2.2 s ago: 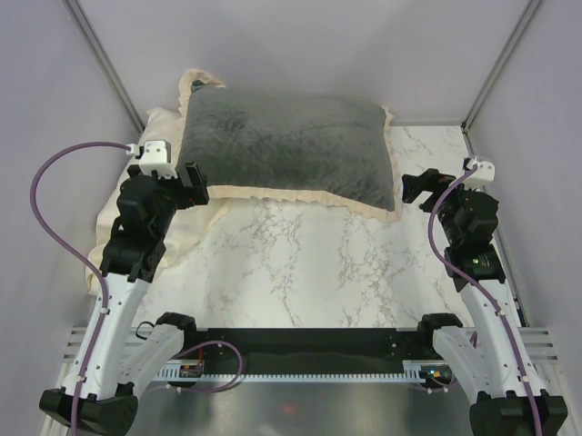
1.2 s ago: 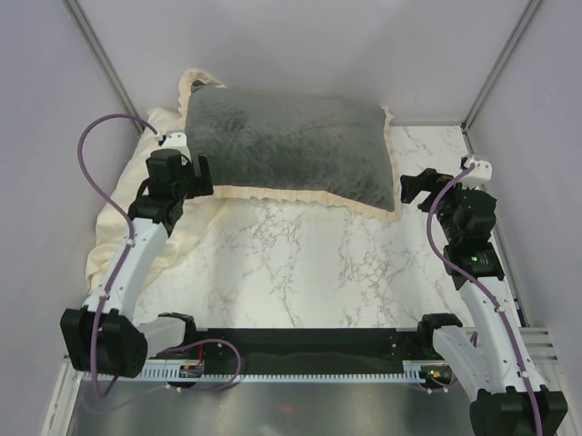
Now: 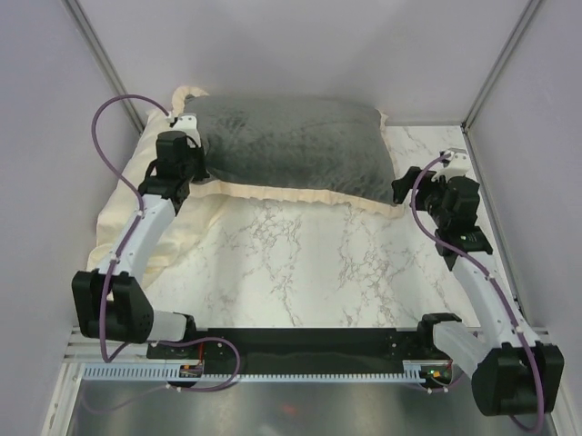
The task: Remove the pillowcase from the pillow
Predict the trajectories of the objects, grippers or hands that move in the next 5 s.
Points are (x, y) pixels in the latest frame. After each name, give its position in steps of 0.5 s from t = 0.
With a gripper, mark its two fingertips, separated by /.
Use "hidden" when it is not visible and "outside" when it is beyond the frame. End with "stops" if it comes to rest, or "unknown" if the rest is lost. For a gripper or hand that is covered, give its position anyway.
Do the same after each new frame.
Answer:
grey and white ruffled pillowcase: (289, 149) (286, 155) (284, 158) (296, 174) (306, 186) (304, 178) (301, 165) (300, 163) (290, 168) (282, 171) (283, 177)
robot's left gripper: (201, 163)/(201, 163) (202, 174)/(202, 174) (201, 177)/(201, 177) (195, 164)/(195, 164) (212, 166)/(212, 166) (216, 165)/(216, 165) (223, 148)/(223, 148) (214, 138)/(229, 136) (272, 163)/(296, 192) (259, 153)/(286, 178) (279, 170)/(280, 171)
robot's right gripper: (394, 182)/(424, 185) (376, 190)/(401, 191) (372, 191)/(372, 191) (400, 175)/(400, 175) (404, 168)/(404, 168) (395, 166)/(395, 166) (384, 140)/(384, 140) (376, 142)/(376, 142) (359, 140)/(359, 140) (356, 140)/(356, 140) (355, 151)/(355, 151)

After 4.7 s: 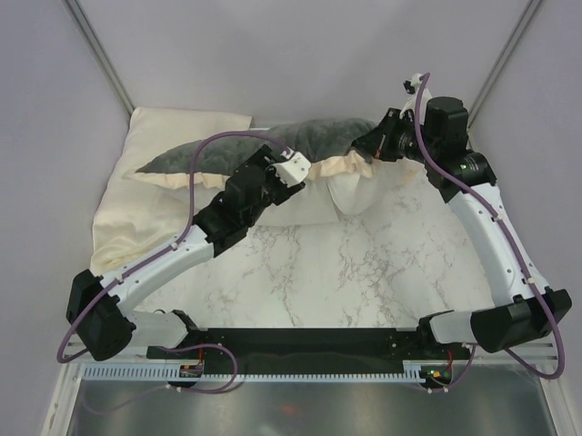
grey and white ruffled pillowcase: (282, 173) (284, 182) (293, 212) (296, 193) (302, 182) (311, 183) (330, 179) stops
robot's left gripper: (266, 154)/(287, 175) (280, 173)/(280, 173) (300, 173)/(300, 173) (329, 155)/(329, 155) (333, 138)/(333, 138) (333, 128)/(355, 148) (308, 100)/(342, 118) (297, 171)/(325, 187) (334, 181)/(360, 202) (347, 183)/(375, 200) (347, 191)/(347, 191)
robot's right gripper: (355, 143)/(355, 143) (358, 164)/(358, 164) (366, 189)/(366, 189) (369, 174)/(380, 175) (381, 153)/(412, 155) (378, 191)/(407, 193) (381, 190)/(410, 192) (375, 197)/(404, 200) (389, 207)/(389, 207) (389, 205)/(389, 205) (393, 210)/(393, 210)

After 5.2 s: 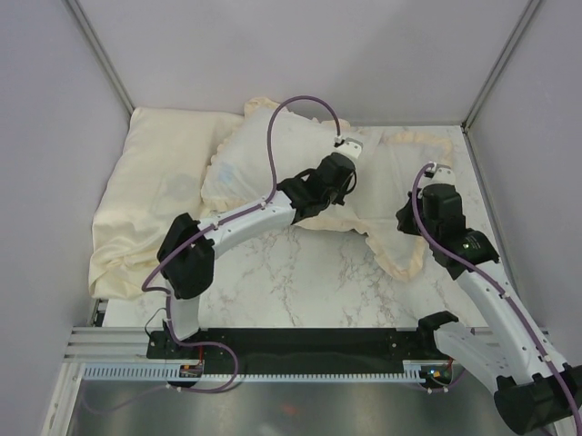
grey and white ruffled pillowcase: (330, 179) (332, 181) (332, 184) (331, 185) (330, 185) (328, 183) (324, 180) (320, 180) (316, 181) (308, 189) (295, 202)
white inner pillow: hidden hidden hidden hidden hidden hidden (313, 170) (311, 170) (310, 174) (305, 182) (292, 189)
robot's left gripper: (338, 186)/(338, 186) (320, 183)/(320, 183) (328, 197)/(333, 200) (361, 204)/(382, 229) (366, 202)/(385, 219) (370, 202)/(370, 202) (358, 197)/(358, 197) (332, 185)/(332, 185) (319, 184)/(319, 184) (301, 217)/(301, 217) (288, 223)/(288, 223)
robot's right gripper: (399, 214)/(399, 214) (401, 219)/(401, 219) (392, 240)/(392, 240) (390, 236)/(390, 236) (392, 233)/(392, 233) (378, 235)/(401, 240) (364, 243)/(384, 246) (374, 238)/(374, 238) (375, 240)/(375, 240) (371, 232)/(392, 233) (357, 207)/(377, 207)

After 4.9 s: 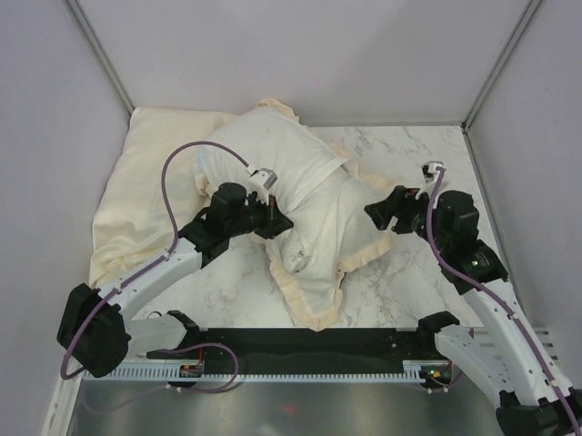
grey and white ruffled pillowcase: (296, 202) (295, 203) (293, 203) (293, 202) (295, 201) (297, 202) (298, 209) (303, 206) (308, 204) (312, 203) (314, 202)
white inner pillow: (293, 189) (291, 189) (290, 188) (291, 182) (292, 175) (293, 175) (297, 179) (302, 178) (306, 180) (310, 181) (316, 184)
robot's left gripper: (291, 222)/(291, 222) (284, 225)/(284, 225) (278, 224)/(278, 224) (269, 205)/(269, 205) (262, 203)/(262, 203) (258, 201)/(258, 201) (293, 200)/(293, 200) (320, 194)/(320, 194) (330, 201)/(330, 201) (303, 187)/(330, 200) (297, 194)/(314, 200)
robot's right gripper: (366, 207)/(387, 206) (324, 214)/(343, 212) (330, 214)/(330, 214) (373, 215)/(373, 215) (384, 219)/(384, 219) (385, 218)/(389, 218) (366, 204)/(388, 206) (339, 221)/(354, 226) (318, 230)/(332, 235) (343, 234)/(343, 234) (356, 239)/(356, 239)

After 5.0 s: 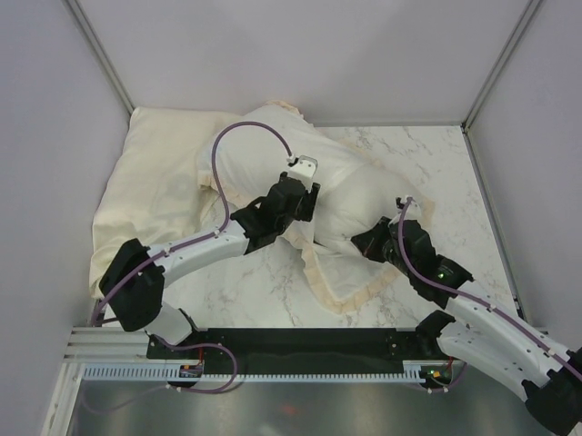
grey and white ruffled pillowcase: (314, 202) (315, 198) (309, 193) (303, 190) (295, 197) (295, 200) (295, 200) (295, 202) (292, 203) (283, 207) (276, 230)
white inner pillow: (316, 184) (319, 181) (323, 176) (326, 175) (326, 185) (329, 199) (329, 202) (331, 206) (333, 210) (334, 215) (343, 221)
robot's left gripper: (297, 194)/(314, 200) (293, 190)/(293, 190) (267, 176)/(267, 176) (269, 183)/(269, 183) (300, 224)/(300, 224) (308, 250)/(308, 250) (307, 251)/(310, 252) (300, 192)/(329, 203) (320, 173)/(345, 185) (318, 170)/(318, 170) (285, 165)/(285, 165)
robot's right gripper: (356, 239)/(356, 239) (364, 232)/(364, 232) (388, 198)/(388, 198) (406, 200)/(406, 200) (414, 210)/(444, 220) (390, 165)/(423, 169) (374, 209)/(377, 210) (375, 215)/(375, 215) (376, 221)/(376, 221) (376, 222)/(376, 222) (395, 213)/(395, 213)

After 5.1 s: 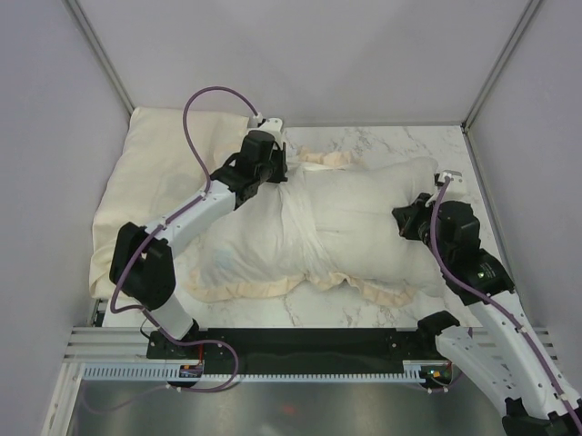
grey and white ruffled pillowcase: (275, 233) (278, 239) (281, 238) (285, 233) (286, 231) (289, 227) (299, 214) (301, 216) (303, 214) (305, 214) (307, 208)
white inner pillow: (345, 222) (354, 217) (357, 216) (358, 218) (359, 218) (364, 215) (375, 209) (379, 213) (379, 213) (380, 218) (377, 213)
robot's left gripper: (284, 167)/(284, 167) (277, 168)/(277, 168) (274, 168)/(274, 168) (273, 183)/(303, 191) (286, 219)/(286, 219) (260, 203)/(260, 203) (244, 201)/(244, 201) (254, 208)/(254, 208) (270, 208)/(270, 208) (260, 205)/(274, 207) (272, 222)/(300, 230)
robot's right gripper: (398, 210)/(398, 210) (414, 194)/(414, 194) (420, 190)/(420, 190) (414, 199)/(414, 199) (410, 197)/(410, 197) (417, 184)/(417, 184) (441, 181)/(441, 181) (434, 187)/(453, 194) (366, 193)/(397, 192) (358, 225)/(360, 225) (349, 206)/(349, 206)

